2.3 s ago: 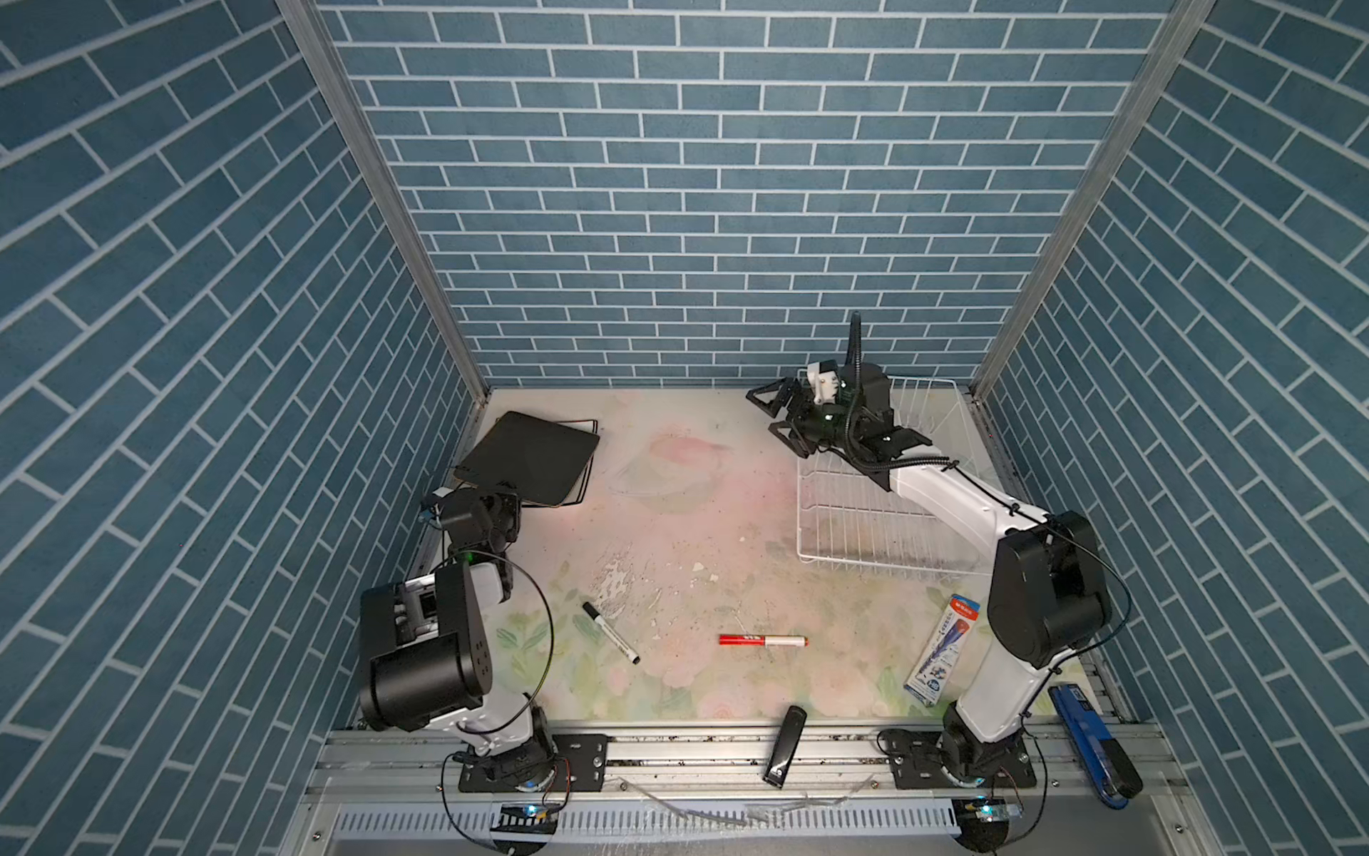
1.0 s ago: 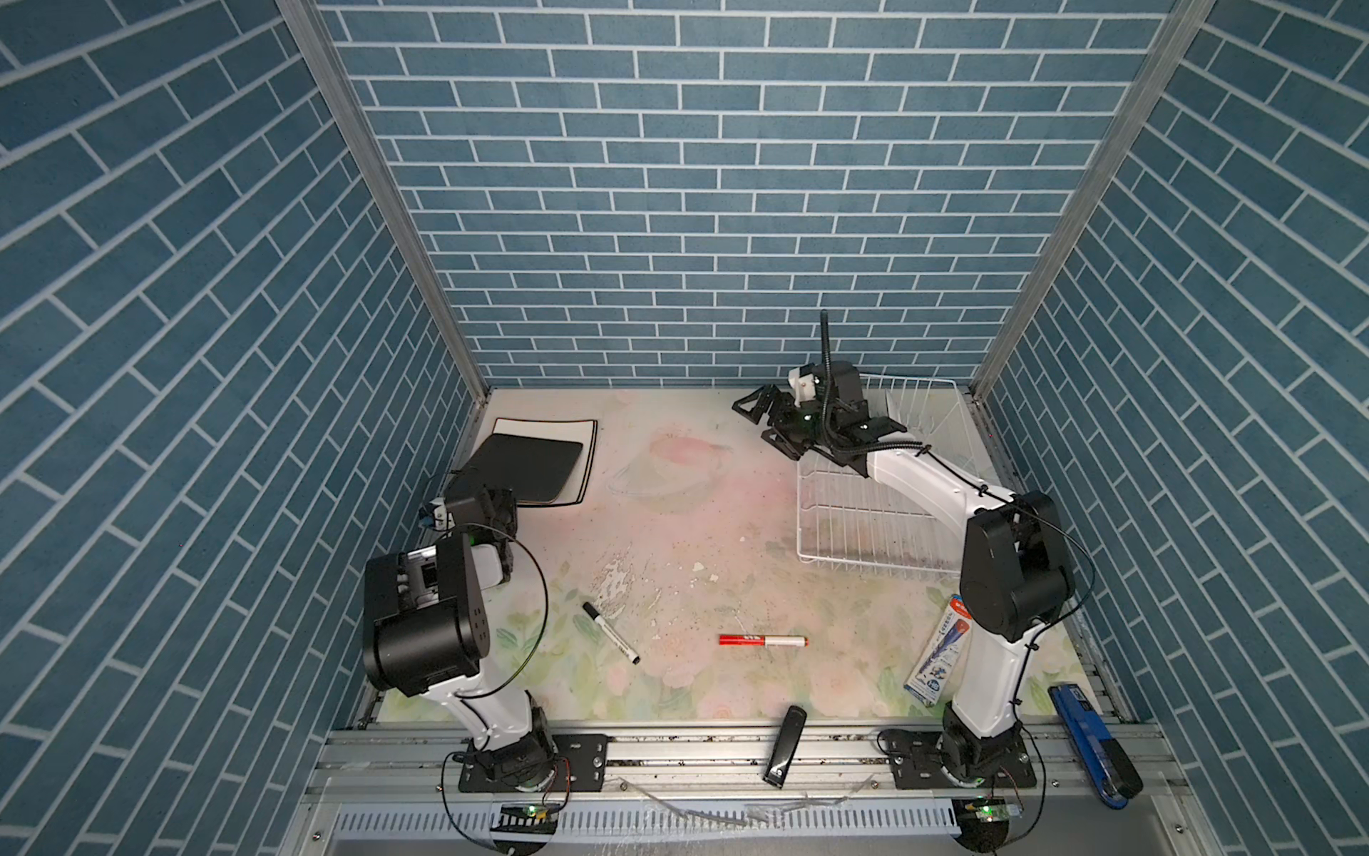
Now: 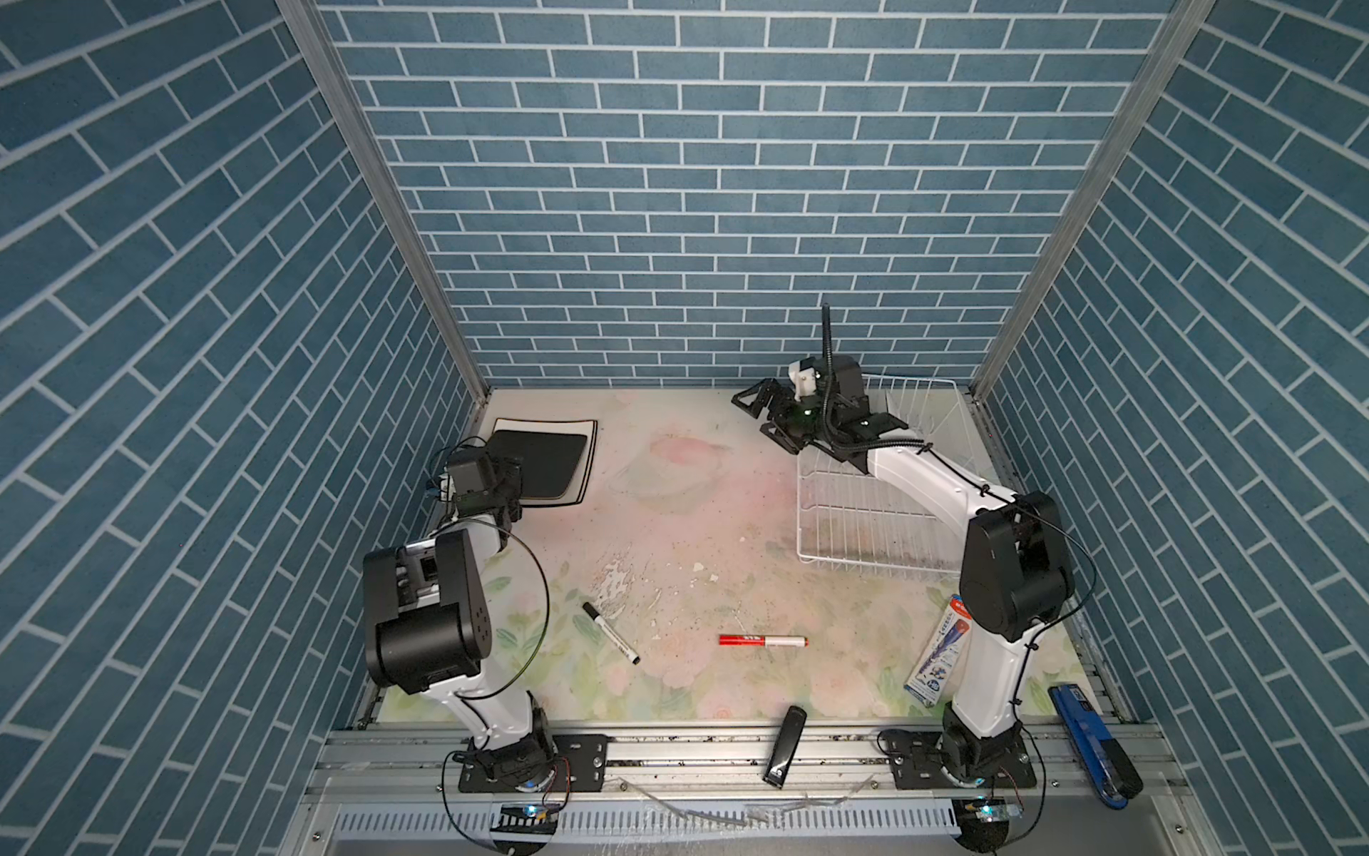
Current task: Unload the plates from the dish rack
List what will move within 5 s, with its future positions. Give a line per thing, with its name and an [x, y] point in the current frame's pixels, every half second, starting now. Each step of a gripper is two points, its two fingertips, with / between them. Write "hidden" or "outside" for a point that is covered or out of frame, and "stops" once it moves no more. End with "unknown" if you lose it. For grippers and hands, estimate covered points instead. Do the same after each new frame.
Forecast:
robot's left gripper: [512, 491]/[512, 456] [518, 493]/[520, 452] [519, 494]/[525, 448] [519, 497]/[528, 449] [522, 502]/[535, 455] [519, 495]/[534, 448] [512, 494]/[533, 447] [530, 487]/[569, 449] [577, 484]/[630, 466] [622, 504]/[677, 498] [650, 504]/[703, 500]
robot's right gripper: [733, 400]/[760, 427] [733, 399]/[760, 427] [733, 399]/[760, 426] [732, 397]/[759, 424] [732, 397]/[759, 424] [732, 396]/[759, 424] [736, 403]/[763, 430] [752, 412]/[783, 439] [769, 445]/[817, 461] [810, 426]/[869, 429] [806, 427]/[853, 416]

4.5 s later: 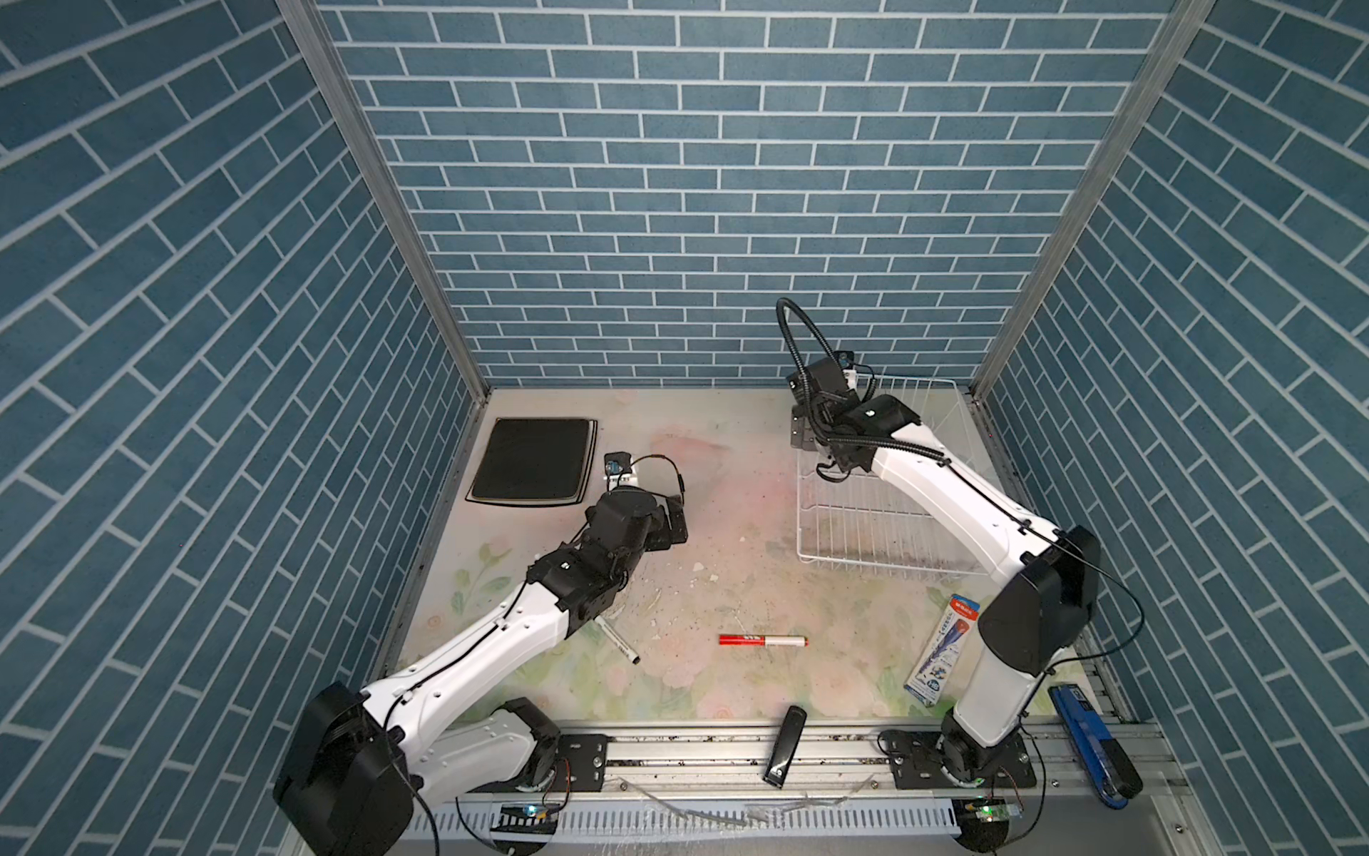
robot's left gripper: [624, 505]/[680, 499] [650, 504]/[703, 500] [650, 506]/[702, 501] [660, 513]/[710, 510] stops
robot's right gripper: [809, 424]/[868, 426] [808, 425]/[854, 415] [812, 403]/[851, 396] [819, 409]/[851, 401] [828, 410]/[855, 404] [835, 412]/[853, 408] [837, 415]/[850, 412] stops

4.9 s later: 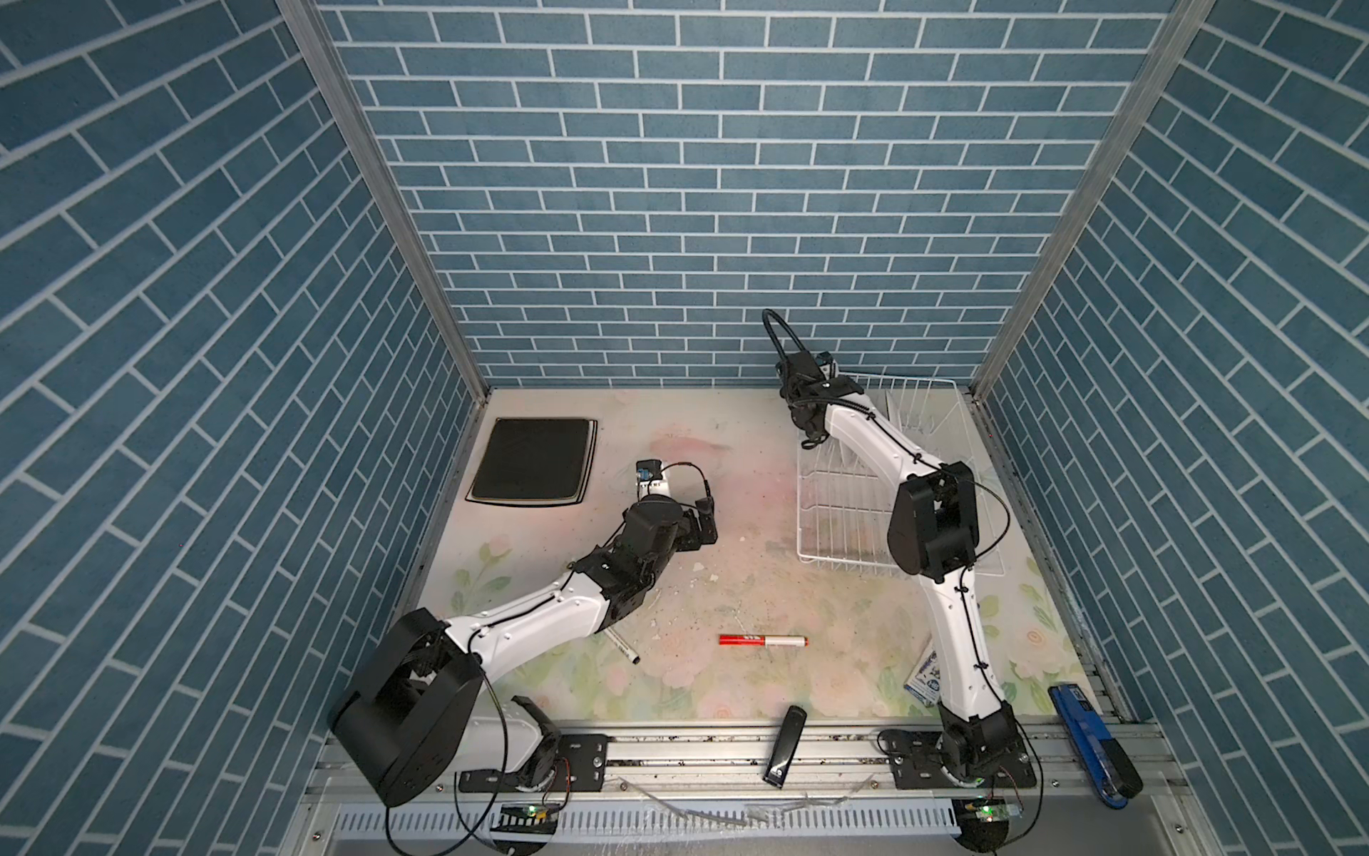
white round plate with dark rim: [826, 426] [826, 426] [826, 426] [826, 426] [826, 426] hidden hidden [847, 417] [822, 437] [793, 446] [769, 449]
robot's left gripper: [662, 506]/[712, 501] [659, 505]/[710, 500] [657, 507]/[708, 502] [655, 509]/[706, 503] [654, 510]/[705, 505] [653, 512]/[704, 507] [650, 511]/[701, 505] [666, 502]/[715, 500] [697, 481]/[742, 477] [711, 474]/[741, 460] [718, 460]/[732, 449]
robot's right gripper: [845, 416]/[850, 415] [845, 416]/[850, 415] [844, 417]/[848, 416] [847, 409]/[851, 408] [845, 409]/[850, 408] [850, 397]/[856, 396] [848, 398]/[854, 397] [863, 409]/[870, 409] [845, 445]/[850, 445] [813, 453]/[816, 454] [792, 454]/[794, 456]

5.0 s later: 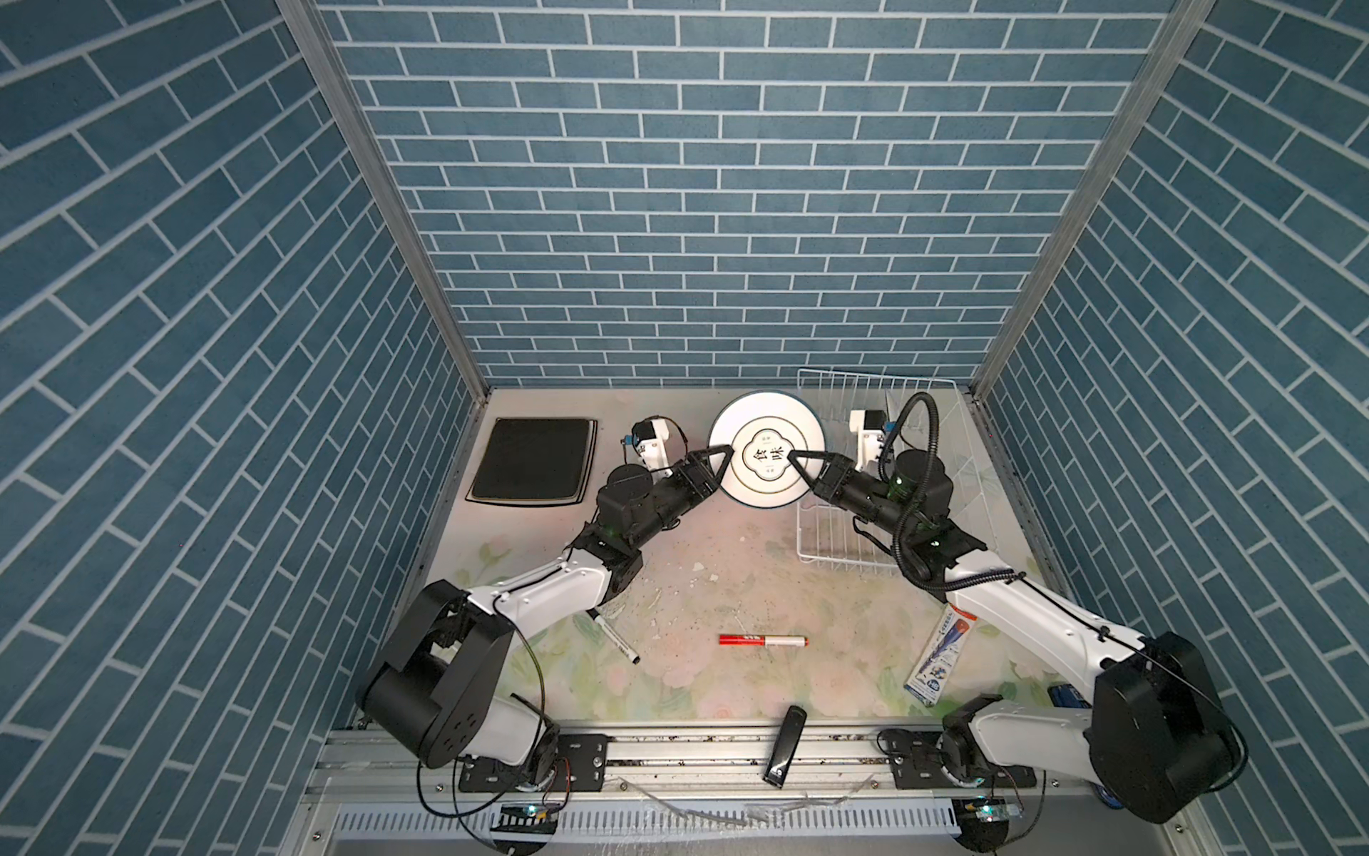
white round plate with dark rim: [768, 449] [763, 451] [750, 452] [706, 452] [671, 453] [675, 460] [670, 458] stops
robot's left gripper: [719, 460]/[731, 449] [722, 453]/[725, 449] [718, 455]/[719, 454] [679, 456]/[681, 455] [640, 467]/[642, 465] [649, 469]/[651, 467] [643, 468]/[645, 465] [641, 469]/[642, 466] [636, 474]/[644, 460] [631, 483]/[648, 452] [626, 488]/[644, 455]
robot's right gripper: [791, 454]/[793, 456] [786, 454]/[788, 456] [785, 449]/[789, 457] [800, 442]/[809, 460] [811, 438]/[827, 454] [817, 443]/[836, 457] [821, 443]/[843, 456] [823, 445]/[846, 459] [827, 445]/[850, 459] [834, 446]/[857, 461] [855, 461]/[885, 477]

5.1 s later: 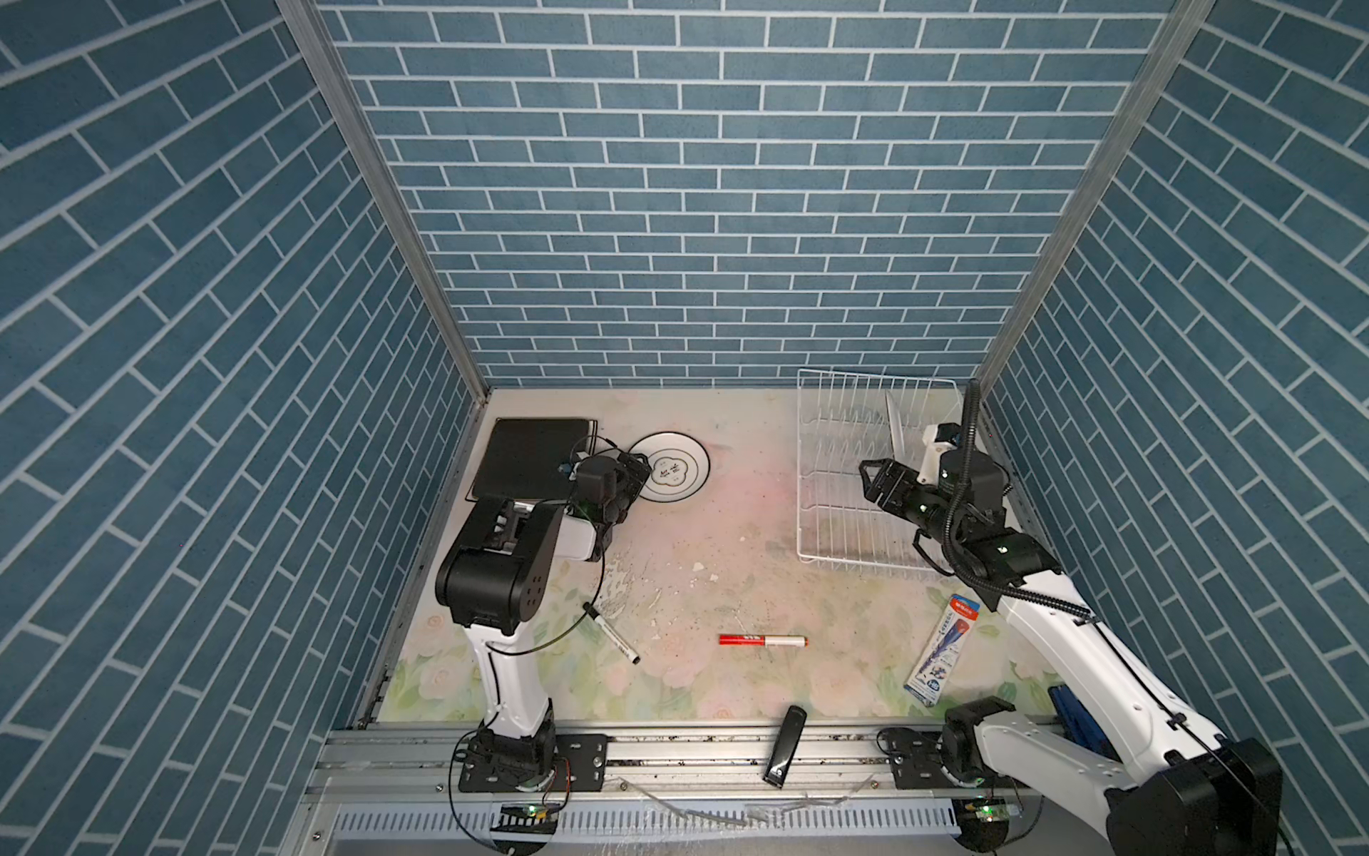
robot's left gripper: [625, 491]/[643, 458] [622, 502]/[641, 468] [614, 501]/[642, 471] [604, 491]/[642, 468] [611, 504]/[651, 482] [618, 511]/[657, 489] stops
robot's right gripper: [864, 465]/[898, 481] [883, 461]/[923, 475] [891, 449]/[937, 456] [874, 432]/[918, 431] [877, 421]/[906, 417] [885, 421]/[905, 417] [887, 426]/[903, 422] stops

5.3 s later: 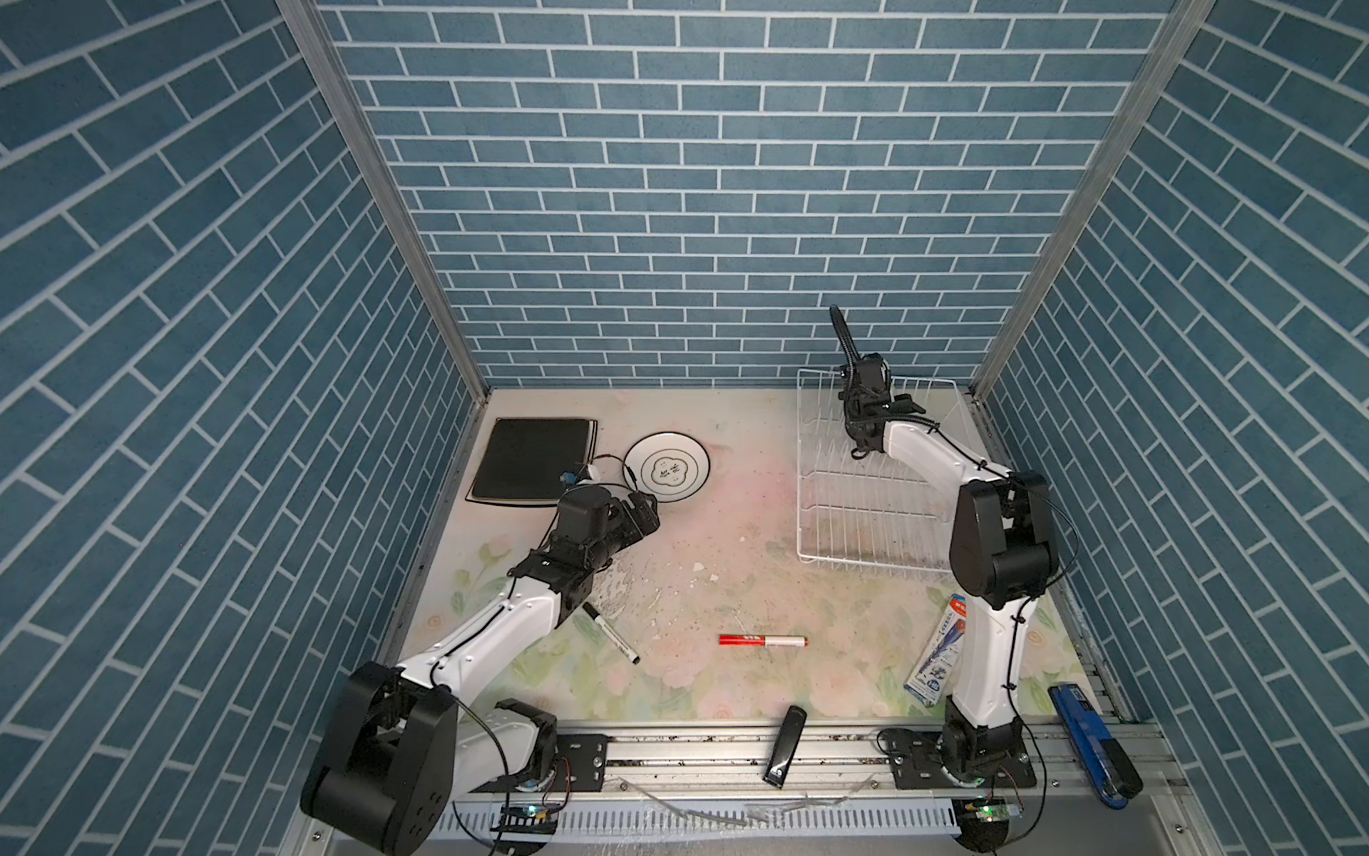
white round plate with dark rim: hidden hidden hidden hidden [830, 404] [783, 420] [751, 443] [747, 452] [738, 456] stops
robot's left gripper: [615, 520]/[655, 499] [614, 515]/[653, 494] [612, 518]/[652, 498] [614, 517]/[653, 497] [624, 511]/[661, 489] [648, 489]/[677, 465] [679, 461]/[702, 440] [699, 455]/[710, 443] [698, 455]/[704, 450] stops
robot's right gripper: [899, 414]/[905, 412] [905, 408]/[910, 406] [909, 399]/[915, 397] [913, 384]/[920, 384] [864, 397]/[869, 398] [794, 424]/[797, 427] [773, 445]/[775, 448] [767, 454]/[768, 457] [759, 458]/[760, 461] [755, 453]/[756, 456] [751, 446]/[753, 458]

